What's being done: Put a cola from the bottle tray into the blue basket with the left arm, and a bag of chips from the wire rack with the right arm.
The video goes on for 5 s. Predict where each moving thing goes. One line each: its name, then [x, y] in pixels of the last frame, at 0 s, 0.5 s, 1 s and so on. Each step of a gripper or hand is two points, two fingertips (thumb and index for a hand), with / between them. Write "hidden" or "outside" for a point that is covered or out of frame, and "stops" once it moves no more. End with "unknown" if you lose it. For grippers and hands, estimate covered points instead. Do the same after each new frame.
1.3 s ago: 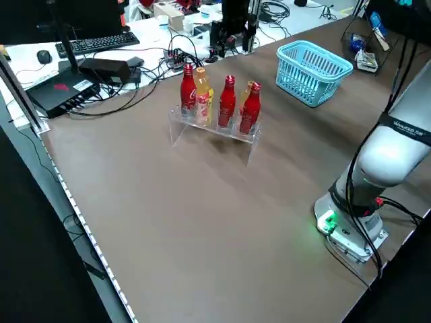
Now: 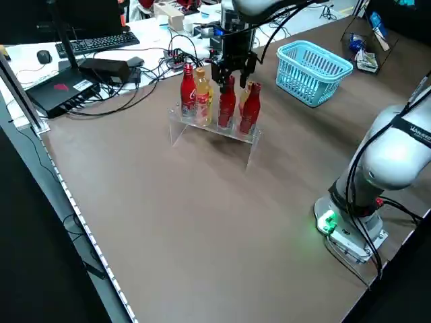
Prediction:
red cola bottle: [227, 104] [227, 104] [226, 104] [228, 88] [230, 69] [252, 41] [272, 38] [291, 41] [310, 45] [320, 48] [322, 60]
black robot gripper: [223, 92]/[243, 87] [225, 91]/[240, 88] [227, 90]/[237, 89] [228, 71]/[238, 70] [230, 49]/[240, 48] [254, 19]/[264, 18] [275, 18]/[284, 17] [295, 23]/[303, 23] [313, 28]/[320, 29] [325, 34]/[328, 32] [327, 47]/[329, 44]
human hand: outside outside outside outside outside [36, 44]/[31, 55] [41, 48]/[36, 56] [48, 52]/[43, 56] [53, 55]/[48, 56] [53, 55]/[48, 56] outside

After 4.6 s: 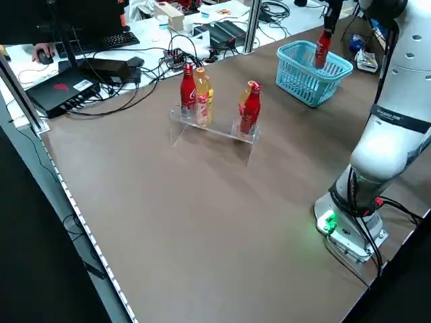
red cola bottle: [323, 49] [322, 63] [321, 76] [322, 77] [323, 75] stops
black robot gripper: [327, 35]/[329, 32] [327, 50]/[329, 47] [326, 65]/[329, 61] [324, 69]/[328, 61] [321, 71]/[328, 59] [306, 53]/[313, 43] [291, 36]/[299, 28] [271, 26]/[288, 23] [258, 17]/[279, 13] [252, 13]/[274, 8] [251, 14]/[273, 11]

